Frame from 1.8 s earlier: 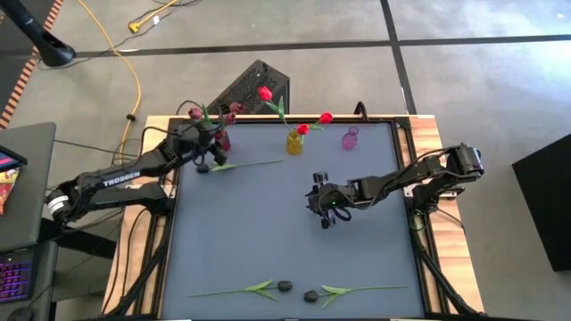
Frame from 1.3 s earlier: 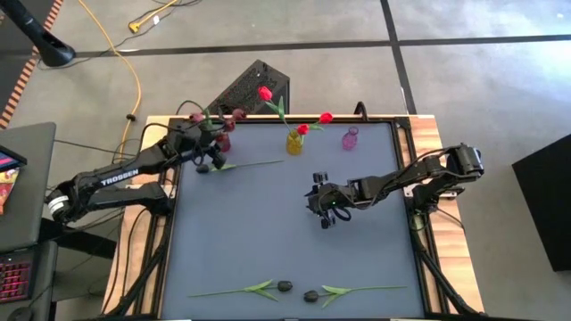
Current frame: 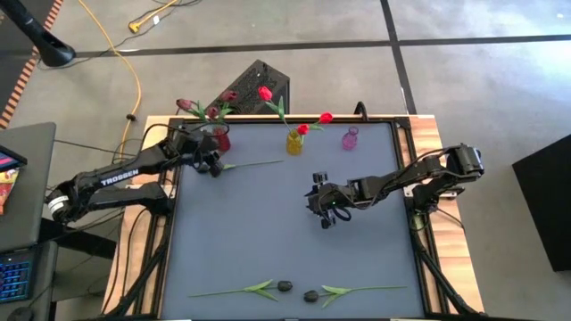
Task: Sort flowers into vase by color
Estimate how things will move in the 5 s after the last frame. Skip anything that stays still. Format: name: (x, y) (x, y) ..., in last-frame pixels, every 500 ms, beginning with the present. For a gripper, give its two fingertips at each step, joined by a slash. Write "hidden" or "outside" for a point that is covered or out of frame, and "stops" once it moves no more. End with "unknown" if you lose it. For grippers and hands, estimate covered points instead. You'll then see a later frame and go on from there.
black tulip: (344, 292) (344, 292) (344, 292) (344, 292) (344, 292) (344, 292) (344, 292) (344, 292) (344, 291) (334, 266) (335, 191)
robot's left gripper: (220, 148)/(224, 153) (216, 157)/(219, 162) (214, 175)/(217, 179) (218, 200)/(219, 205) (249, 215)/(248, 219) (265, 220)/(263, 224) (270, 221)/(268, 226) (269, 222)/(268, 226) (271, 219)/(269, 224) (281, 197)/(280, 201) (278, 196)/(277, 201)
robot's right gripper: (307, 206)/(305, 196) (303, 208)/(302, 197) (305, 215)/(302, 205) (310, 218)/(308, 208) (331, 232)/(329, 221) (351, 266)/(351, 255) (365, 286)/(364, 274) (363, 294)/(361, 282) (362, 291)/(361, 285) (349, 274)/(349, 274) (341, 203)/(341, 203)

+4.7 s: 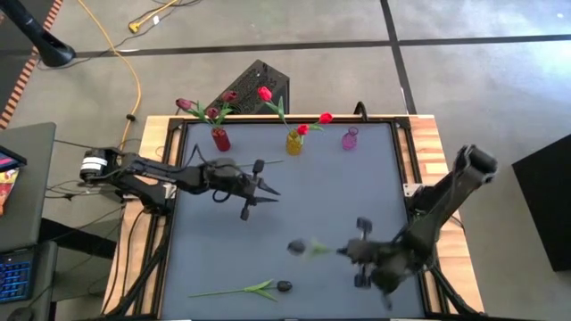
black tulip: (327, 250) (342, 160) (359, 108) (366, 89) (364, 90) (361, 91) (358, 99) (354, 103) (350, 97) stops
robot's left gripper: (279, 196)/(278, 200) (278, 196)/(277, 201) (278, 196)/(277, 201) (279, 196)/(277, 200) (278, 196)/(277, 201) (278, 196)/(277, 201) (278, 196)/(277, 201) (278, 196)/(277, 201) (278, 191)/(278, 195) (265, 183)/(266, 188) (252, 168)/(255, 177)
robot's right gripper: (339, 252)/(339, 252) (342, 172)/(342, 172) (355, 120)/(355, 120) (360, 102)/(360, 102) (360, 100)/(360, 100) (359, 103)/(359, 103) (357, 109)/(358, 108) (353, 121)/(358, 117) (349, 139)/(355, 131) (342, 168)/(346, 158) (338, 184)/(340, 174)

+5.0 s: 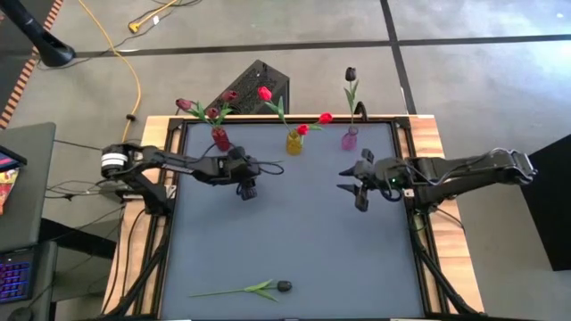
black tulip: (233, 166) (233, 166) (233, 166) (235, 169) (248, 187) (261, 204) (266, 212) (269, 217) (273, 221) (276, 226) (279, 231)
robot's left gripper: (252, 168)/(255, 177) (248, 164)/(251, 173) (245, 162)/(247, 171) (239, 170)/(241, 176) (249, 188)/(249, 188) (282, 198)/(282, 198) (285, 203)/(285, 203) (286, 204)/(286, 204) (285, 204)/(285, 204) (285, 204)/(285, 205) (284, 179)/(286, 186)
robot's right gripper: (338, 184)/(340, 174) (334, 190)/(336, 179) (331, 191)/(333, 180) (331, 192)/(333, 181) (331, 197)/(331, 186) (327, 208)/(325, 196) (305, 205)/(302, 199) (296, 194)/(293, 189) (297, 192)/(295, 189) (297, 196)/(297, 196) (304, 209)/(304, 209)

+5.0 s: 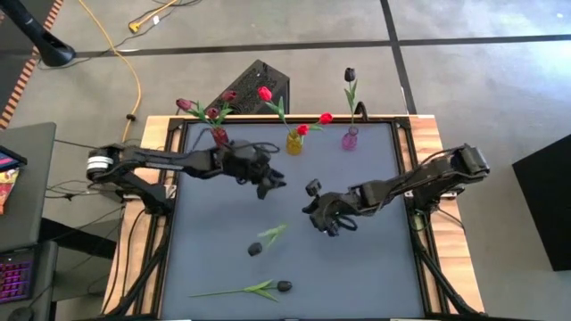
black tulip: (279, 231) (316, 175) (340, 124) (346, 97) (349, 97) (352, 96) (353, 97) (351, 99) (349, 101) (348, 105) (348, 113)
robot's left gripper: (284, 179)/(286, 186) (279, 180)/(280, 190) (279, 181)/(279, 191) (279, 189)/(278, 200) stops
robot's right gripper: (304, 209)/(304, 209) (325, 180)/(325, 180) (343, 126)/(343, 126) (350, 115)/(350, 115) (358, 115)/(358, 115) (353, 115)/(353, 115) (353, 115)/(353, 115) (351, 118)/(351, 118) (351, 119)/(351, 119) stops

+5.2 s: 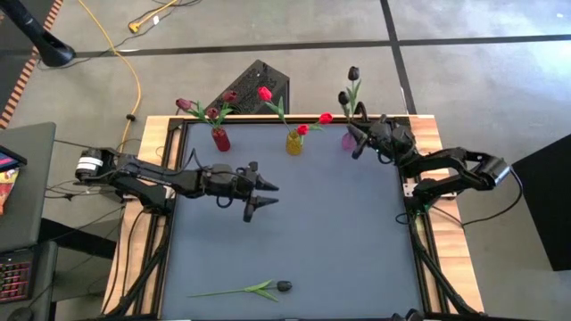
black tulip: (251, 290) (251, 290) (251, 290) (251, 290) (251, 290) (251, 290) (252, 290) (256, 278) (269, 243) (290, 214) (314, 188)
robot's left gripper: (278, 191)/(278, 200) (276, 200)/(275, 209) (261, 231)/(258, 241) (252, 259)/(248, 269) (246, 274)/(243, 285) (239, 282)/(236, 293) (238, 288)/(234, 298) (241, 278)/(241, 278) (255, 237)/(255, 237) (283, 203)/(283, 203) (306, 191)/(306, 191)
robot's right gripper: (347, 127)/(351, 122) (348, 131)/(355, 123) (339, 169)/(341, 157) (334, 207)/(333, 194) (330, 220)/(330, 206) (329, 218)/(329, 205) (330, 218)/(329, 205) (329, 218)/(329, 204) (329, 219)/(329, 205) (325, 213)/(326, 199) (321, 194)/(319, 180)

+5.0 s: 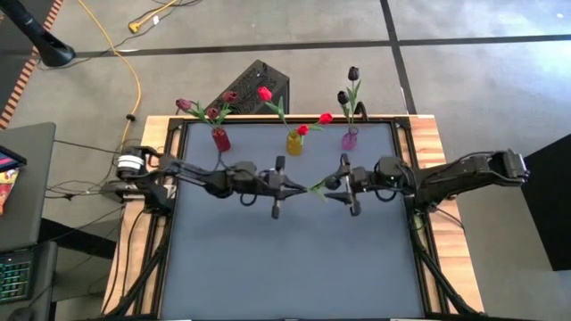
black tulip: (314, 188) (324, 181) (327, 176) (336, 175) (336, 174) (345, 161) (354, 147) (366, 120) (368, 108) (363, 108) (365, 113)
robot's left gripper: (306, 191)/(306, 191) (316, 186)/(316, 186) (317, 182)/(317, 182) (325, 182)/(325, 182) (326, 182)/(326, 182) (325, 177)/(326, 182) (309, 178)/(310, 188) (298, 195)/(298, 204) stops
robot's right gripper: (321, 194)/(319, 180) (321, 191)/(319, 178) (321, 186)/(320, 173) (321, 185)/(321, 174) (321, 182)/(321, 174) (321, 177)/(321, 176) (342, 154)/(343, 153) (365, 121)/(365, 120) (362, 113)/(362, 112) (358, 114)/(358, 113) (360, 119)/(362, 118)

